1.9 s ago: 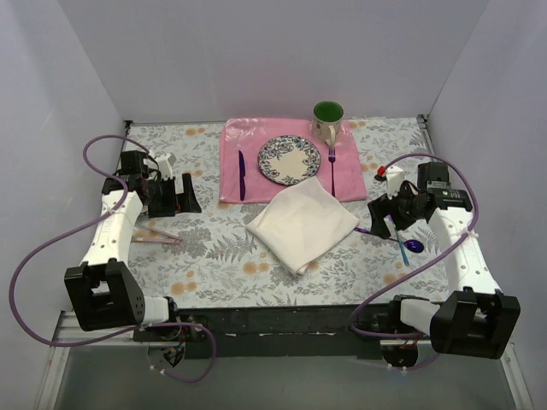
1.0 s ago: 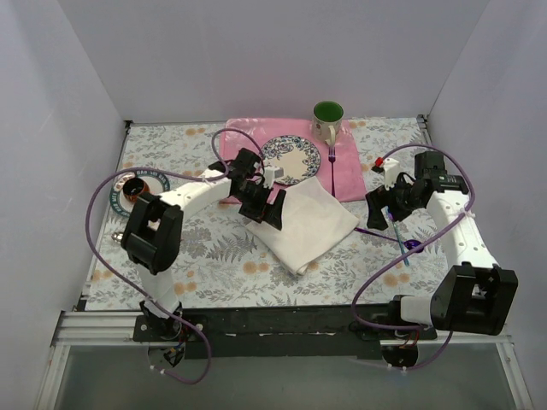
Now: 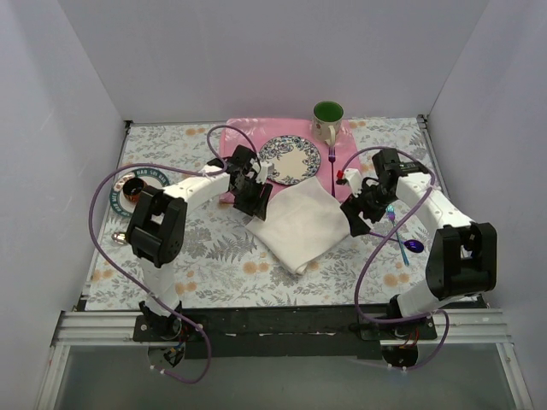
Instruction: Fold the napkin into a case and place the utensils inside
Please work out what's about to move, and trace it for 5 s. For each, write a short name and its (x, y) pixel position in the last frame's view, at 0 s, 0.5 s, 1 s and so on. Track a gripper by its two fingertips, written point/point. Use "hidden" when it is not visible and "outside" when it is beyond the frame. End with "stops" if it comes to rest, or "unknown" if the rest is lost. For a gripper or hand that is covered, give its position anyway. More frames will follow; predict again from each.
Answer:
white cloth napkin: (302, 225) (290, 231) (279, 237) (270, 240) stops
robot's left gripper: (254, 215)/(265, 219) (241, 249)/(243, 249) (231, 246)/(232, 247) (219, 242)/(221, 248) (211, 211)/(224, 219) (213, 214)/(227, 221) (215, 213)/(229, 219) (215, 212)/(230, 218) (216, 216)/(230, 222) (216, 218)/(230, 223) (215, 221)/(229, 227)
robot's right gripper: (352, 235)/(363, 219) (343, 211)/(354, 197) (306, 193)/(314, 182) (287, 201)/(290, 196) (293, 238)/(294, 236) (296, 264)/(297, 259) (297, 203)/(302, 198) (299, 211)/(303, 207) (300, 216)/(304, 213) (295, 212)/(300, 208) (293, 210)/(293, 210)

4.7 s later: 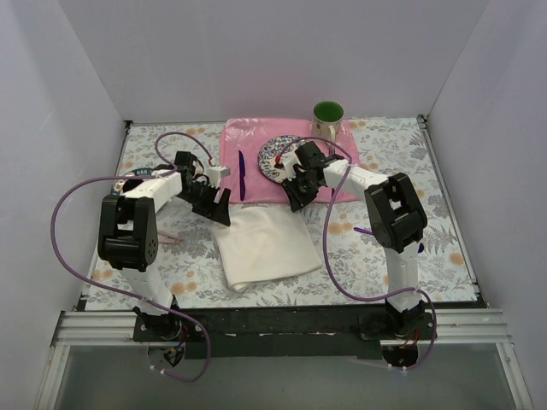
white cloth napkin: (266, 245) (267, 237) (267, 229) (269, 221) (274, 216) (278, 213) (283, 207) (292, 201) (303, 235) (302, 240) (302, 241)
robot's left gripper: (215, 219)/(230, 224) (213, 221)/(227, 229) (219, 212)/(231, 223) (224, 205)/(227, 208) (233, 206)/(245, 221) (245, 209)/(248, 212) (239, 175)/(240, 177) (219, 197)/(220, 199) (231, 224)/(235, 227) (197, 196)/(224, 203) (221, 213)/(235, 215)
robot's right gripper: (293, 211)/(296, 208) (291, 207)/(291, 207) (290, 178)/(290, 178) (294, 152)/(294, 152) (303, 150)/(303, 150) (310, 144)/(310, 144) (338, 132)/(338, 132) (362, 139)/(362, 139) (351, 183)/(351, 183) (346, 183)/(346, 183) (345, 186)/(345, 186)

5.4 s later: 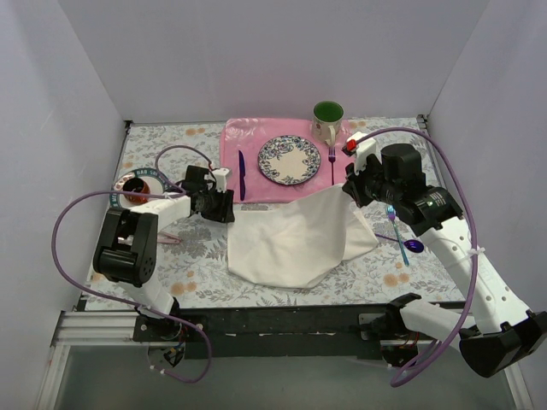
white cloth napkin: (302, 241) (302, 241) (298, 229) (296, 203) (295, 151) (284, 191) (280, 240) (285, 248) (285, 244) (285, 238) (284, 230)
robot's left gripper: (224, 217)/(234, 220) (226, 211)/(235, 215) (232, 214)/(234, 214) (224, 136)/(226, 137) (175, 94)/(178, 95) (146, 128)/(150, 130) (177, 156)/(180, 157) (200, 176)/(202, 177) (203, 171)/(205, 172) (206, 158)/(208, 158) (207, 152)/(209, 152)
robot's right gripper: (344, 187)/(344, 187) (343, 187)/(343, 187) (344, 187)/(344, 187) (352, 147)/(352, 147) (398, 112)/(398, 112) (407, 146)/(407, 146) (374, 170)/(374, 170) (357, 174)/(357, 174) (357, 169)/(357, 169) (358, 161)/(358, 161) (355, 153)/(355, 153)

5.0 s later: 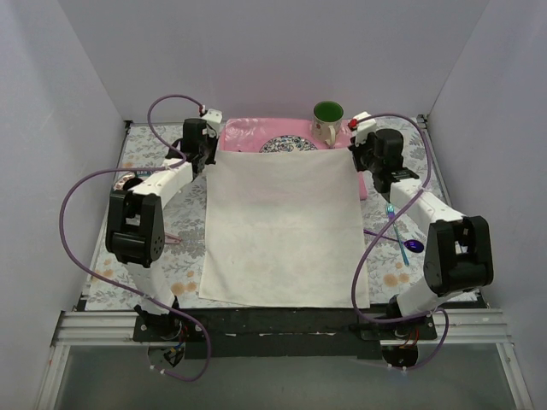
robot's left gripper: (207, 152)/(209, 152) (209, 152)/(211, 153) (192, 142)/(218, 147) (181, 122)/(208, 126) (200, 147)/(210, 145) (203, 159)/(211, 158) (203, 159)/(212, 158) stops
robot's right gripper: (355, 152)/(355, 152) (353, 150)/(353, 150) (347, 144)/(364, 136) (357, 125)/(379, 114) (352, 155)/(360, 151) (350, 159)/(356, 157) (348, 166)/(354, 165) (348, 166)/(353, 164) (346, 165)/(352, 164) (344, 166)/(349, 165) (344, 165)/(344, 165)

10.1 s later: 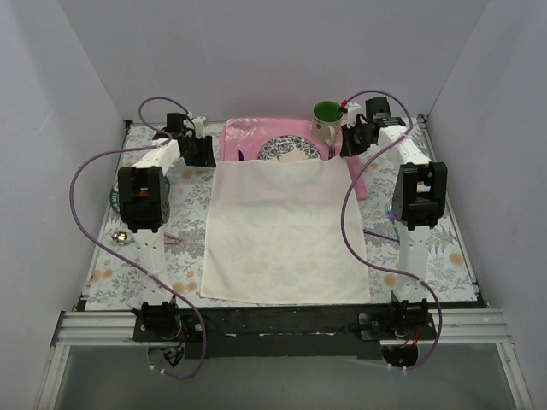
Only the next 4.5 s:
white cloth napkin: (285, 233) (285, 233) (285, 233) (285, 233) (285, 233) (285, 228) (285, 226) (285, 232) (285, 213) (285, 212)
robot's left gripper: (207, 165)/(216, 166) (213, 163)/(221, 164) (211, 163)/(218, 164) (212, 163)/(219, 165) (216, 163)/(218, 164) (212, 155)/(214, 155) (209, 153)/(211, 154) (203, 173)/(205, 175) (201, 132)/(203, 133) (200, 143)/(202, 143)
robot's right gripper: (342, 155)/(342, 155) (341, 156)/(341, 156) (341, 156)/(341, 156) (340, 156)/(340, 156) (340, 156)/(340, 156) (345, 147)/(345, 147) (351, 147)/(351, 147) (358, 170)/(358, 170) (360, 128)/(360, 128) (362, 145)/(362, 145)

